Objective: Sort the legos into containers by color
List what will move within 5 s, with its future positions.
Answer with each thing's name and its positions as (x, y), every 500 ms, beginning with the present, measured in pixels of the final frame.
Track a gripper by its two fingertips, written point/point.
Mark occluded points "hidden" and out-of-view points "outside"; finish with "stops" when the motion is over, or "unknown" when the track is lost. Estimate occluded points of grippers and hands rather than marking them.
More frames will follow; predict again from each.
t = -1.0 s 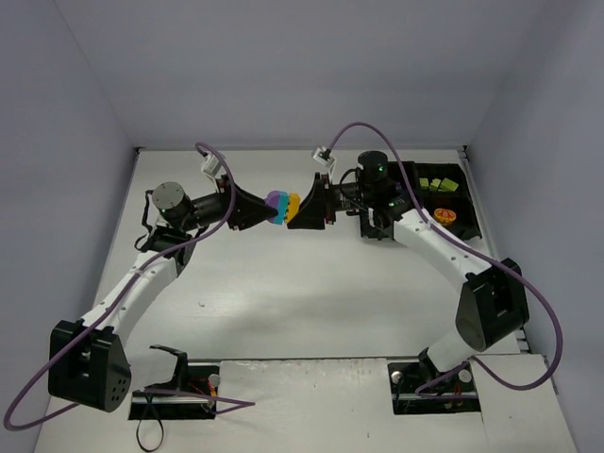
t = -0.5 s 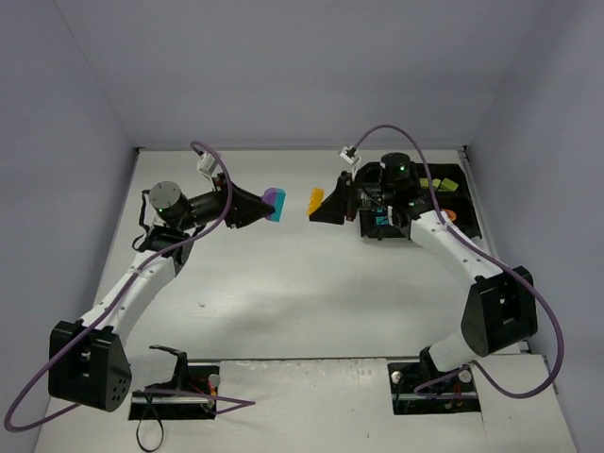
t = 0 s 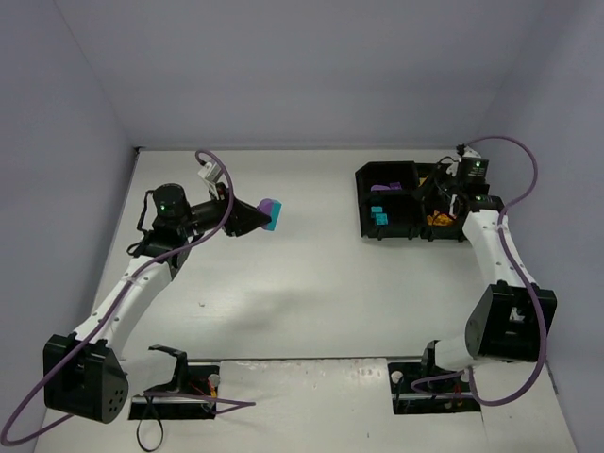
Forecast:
yellow-orange lego brick: (424, 185) (435, 220) (439, 222) (439, 222) (439, 222) (439, 222) (439, 222) hidden hidden hidden hidden
teal lego brick: (272, 216) (270, 220) (272, 219) (277, 210) (280, 205) (283, 204) (290, 207) (310, 201) (358, 190) (381, 209) (390, 208)
rounded purple lego brick: (265, 211) (262, 215) (264, 214) (268, 206) (272, 202) (273, 202) (274, 205) (275, 204) (268, 212) (262, 218) (259, 218)
left gripper: (271, 220)/(261, 210) (269, 224)/(259, 213) (271, 223)/(260, 212) (275, 214)/(264, 203) (277, 209)/(268, 200) (279, 210)/(269, 199) (280, 213)/(270, 202) (280, 212)/(271, 201) (273, 221)/(264, 210) (268, 227)/(258, 216) (265, 227)/(255, 216)
right gripper: (415, 195)/(422, 187) (436, 206)/(442, 193) (422, 189)/(439, 163) (333, 188)/(360, 160) (290, 215)/(305, 190) (276, 224)/(288, 202) (284, 226)/(293, 208) (303, 219)/(312, 205) (351, 202)/(357, 188) (376, 207)/(379, 198) (360, 201)/(373, 178)

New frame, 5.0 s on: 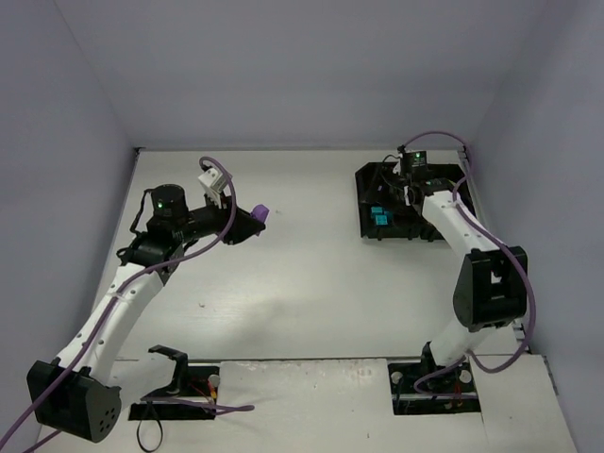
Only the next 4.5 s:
rounded purple lego brick: (259, 218) (267, 216) (265, 215) (267, 214) (332, 171) (388, 179) (395, 181) stops
left gripper: (265, 226)/(255, 216) (271, 227)/(261, 215) (269, 226)/(261, 213) (272, 231)/(260, 210) (266, 228)/(251, 210) (232, 243)/(219, 214) (213, 249)/(198, 221) (201, 240)/(183, 215) stops
right gripper: (361, 201)/(374, 178) (282, 199)/(295, 187) (262, 213)/(274, 202) (264, 211)/(273, 204) (331, 169)/(339, 161) (388, 173)/(395, 177) (387, 160)/(405, 163) (416, 201)/(433, 210) (413, 222)/(432, 239) (413, 239)/(435, 251)

